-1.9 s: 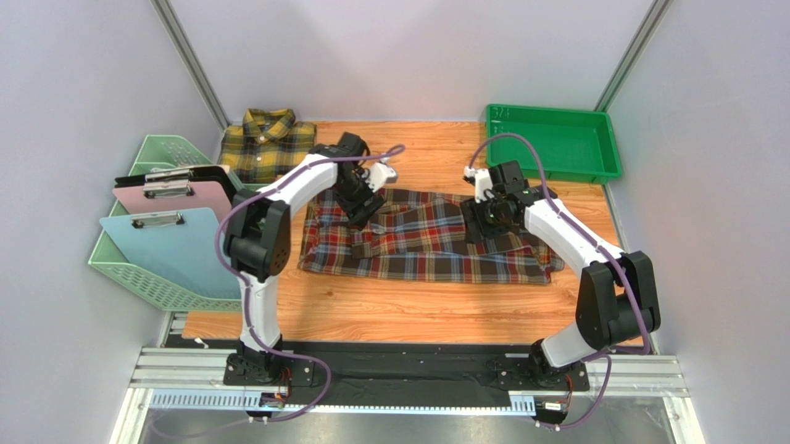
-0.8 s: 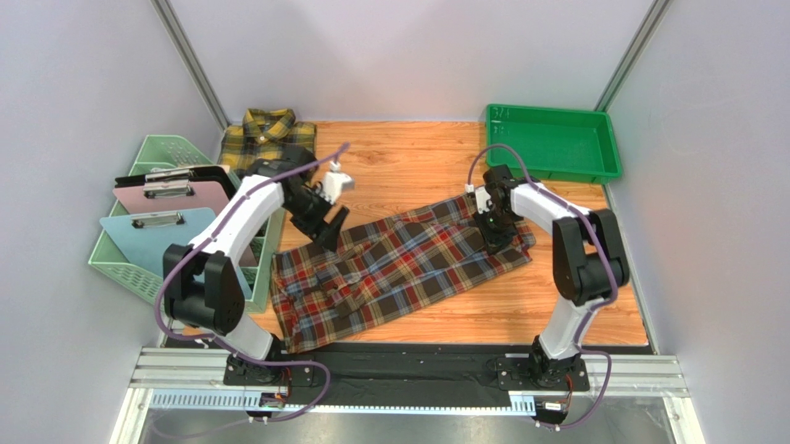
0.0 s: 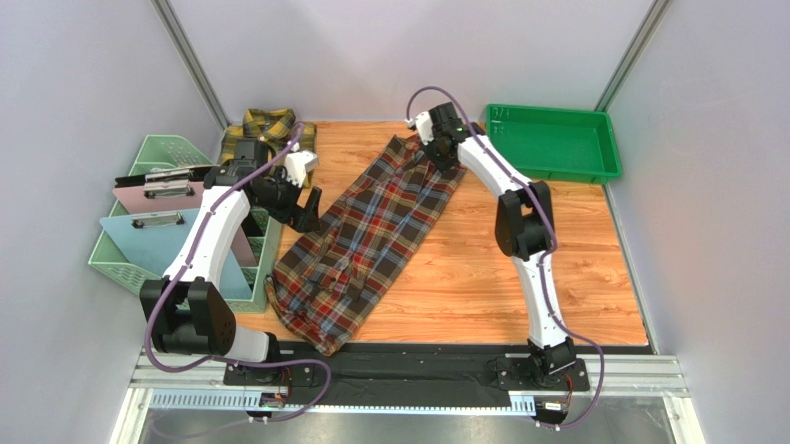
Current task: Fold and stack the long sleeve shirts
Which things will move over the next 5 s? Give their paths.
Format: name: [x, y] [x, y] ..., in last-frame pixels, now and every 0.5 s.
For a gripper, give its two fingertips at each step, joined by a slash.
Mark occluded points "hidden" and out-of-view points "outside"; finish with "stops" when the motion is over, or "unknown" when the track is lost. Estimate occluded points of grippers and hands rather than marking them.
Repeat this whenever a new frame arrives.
red and brown plaid shirt: [365, 243] [365, 241] [369, 238] [386, 230] [401, 228] [406, 229] [406, 229] [406, 229] [406, 231] [405, 236] [403, 229]
robot's left gripper: [297, 214]/[320, 228] [303, 227]/[324, 241] [302, 226]/[323, 241] [343, 260]/[347, 271] [379, 285]/[382, 292] [376, 215]/[384, 254] [360, 296]/[350, 327] [358, 304]/[345, 331] [359, 317]/[356, 322] [358, 331]/[358, 331] [359, 318]/[359, 318]
robot's right gripper: [442, 169]/[445, 167] [428, 201]/[430, 200] [439, 190]/[441, 188] [456, 176]/[459, 173] [496, 168]/[503, 165] [479, 177]/[501, 148] [468, 319]/[459, 287] [460, 322]/[450, 307] [447, 316]/[445, 313] [454, 317]/[454, 317] [455, 312]/[455, 312]

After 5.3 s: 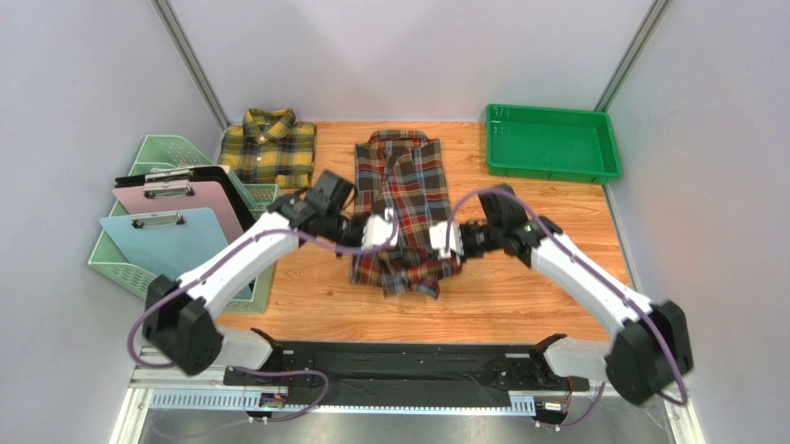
robot's left gripper: [372, 252]/[372, 252] [367, 206]/[367, 206] [356, 177]/[360, 184] [363, 209]/[369, 215] [364, 264]/[367, 265] [366, 242]/[372, 248] [366, 222]/[372, 228] [368, 223]/[374, 228] [367, 221]/[373, 226] [369, 212]/[375, 217] [383, 217]/[390, 221]
robot's right gripper: [444, 249]/[444, 249] [436, 194]/[436, 194] [442, 181]/[450, 163] [438, 217]/[441, 215] [440, 258]/[442, 258] [427, 246]/[429, 246] [425, 253]/[426, 253] [426, 258]/[429, 258] [410, 222]/[416, 223] [405, 207]/[415, 208] [417, 203]/[418, 203]

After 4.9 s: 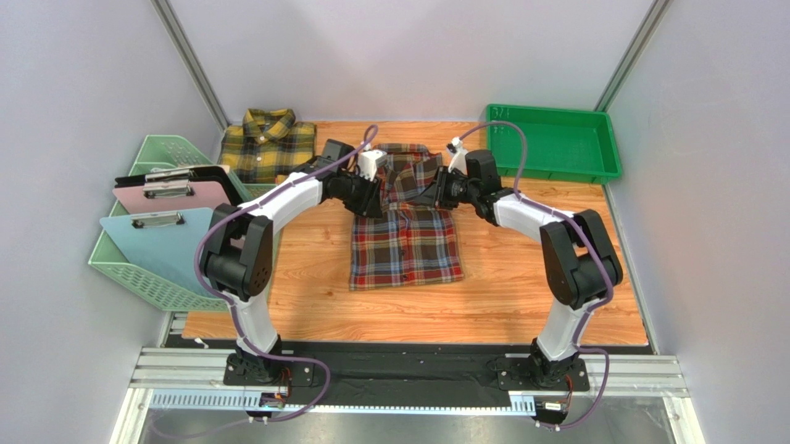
robot's left gripper: [377, 213]/[383, 217] [396, 221]/[406, 227] [398, 212]/[409, 220] [397, 213]/[407, 220] [394, 205]/[394, 205] [383, 214]/[391, 218] [379, 217]/[387, 220] [398, 208]/[410, 214] [385, 215]/[394, 220] [392, 208]/[404, 215] [389, 213]/[395, 216]
robot's right gripper: [415, 201]/[417, 201] [419, 222]/[419, 222] [416, 226]/[417, 226] [415, 224]/[416, 224] [408, 219]/[409, 219] stops

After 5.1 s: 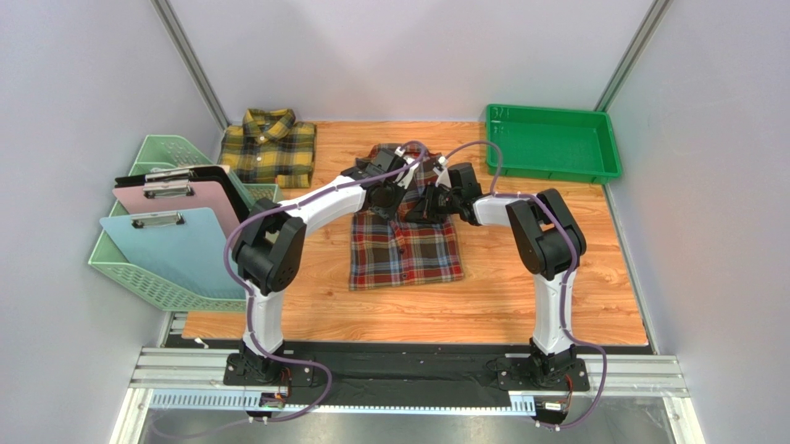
robot's left gripper: [390, 214]/[393, 215] [402, 212]/[406, 214] [373, 221]/[382, 224] [383, 236]/[390, 235] [398, 249]/[407, 249] [391, 272]/[401, 264] [382, 241]/[392, 240] [377, 216]/[387, 211] [361, 219]/[375, 223] [387, 275]/[389, 295] [394, 275]/[394, 275]
robot's right gripper: [406, 218]/[407, 218] [409, 217]/[411, 218] [425, 210]/[431, 211] [425, 244]/[430, 248] [410, 245]/[418, 247] [421, 266]/[425, 272] [426, 219]/[430, 222] [432, 209]/[434, 211] [434, 206]/[438, 208] [404, 226]/[408, 226] [404, 232]/[407, 232]

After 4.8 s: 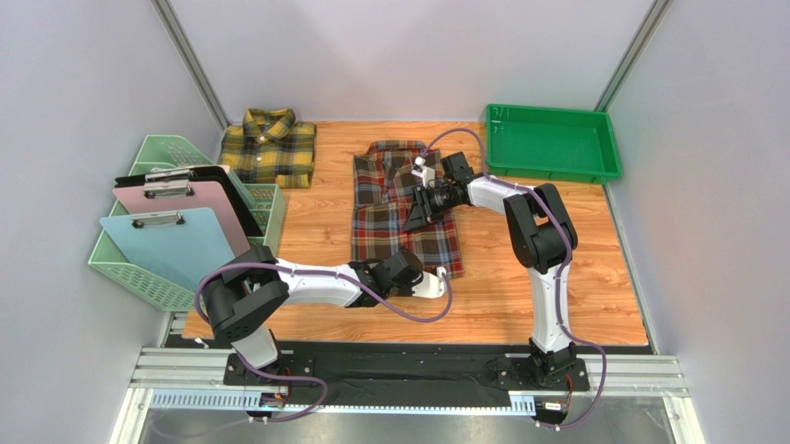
red and brown plaid shirt: [404, 216] [404, 238] [405, 249] [404, 244] [403, 240] [395, 256] [393, 269] [393, 270] [393, 270] [393, 279] [396, 281]
robot's left gripper: [396, 268]/[396, 276] [392, 295]/[392, 295] [393, 307]/[393, 307] [396, 247]/[396, 247] [394, 240]/[394, 240] [390, 260]/[390, 260] [384, 282]/[384, 282] [379, 256]/[381, 268] [382, 246]/[383, 262] [380, 280]/[380, 281] [384, 269]/[384, 269]
robot's right gripper: [404, 230]/[407, 229] [405, 235]/[409, 234] [401, 254]/[403, 253] [406, 273]/[407, 272] [415, 235]/[417, 234] [414, 219]/[417, 219] [415, 256]/[418, 256] [409, 222]/[412, 222] [393, 225]/[395, 225] [393, 245]/[395, 245] [395, 269]/[396, 269]

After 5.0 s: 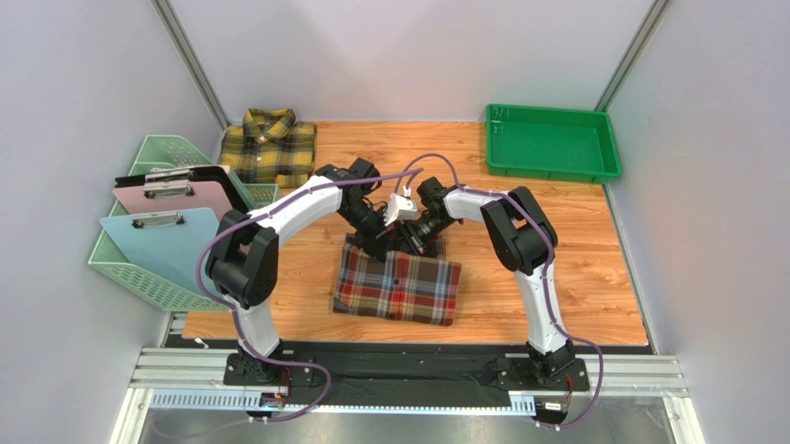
red and brown plaid shirt: [396, 281] [393, 275] [391, 294] [391, 294] [390, 287] [390, 278] [390, 272] [392, 268] [400, 252] [402, 247] [416, 240]
robot's left gripper: [385, 261]/[385, 261] [380, 260]/[380, 260] [380, 285]/[380, 285] [380, 285]/[380, 285] [380, 247]/[380, 247] [381, 242]/[381, 242] [366, 219]/[372, 225] [362, 246]/[365, 248] [367, 224]/[374, 226] [386, 277]/[393, 275] [380, 272]/[388, 272]
robot's right gripper: [395, 270]/[397, 270] [404, 231]/[407, 230] [404, 229]/[406, 229] [394, 245]/[396, 245] [398, 250]/[399, 250] [400, 244]/[402, 243] [438, 206]/[443, 207] [424, 251]/[430, 252] [433, 217]/[444, 218] [411, 268]/[419, 270] [444, 224]/[457, 223]

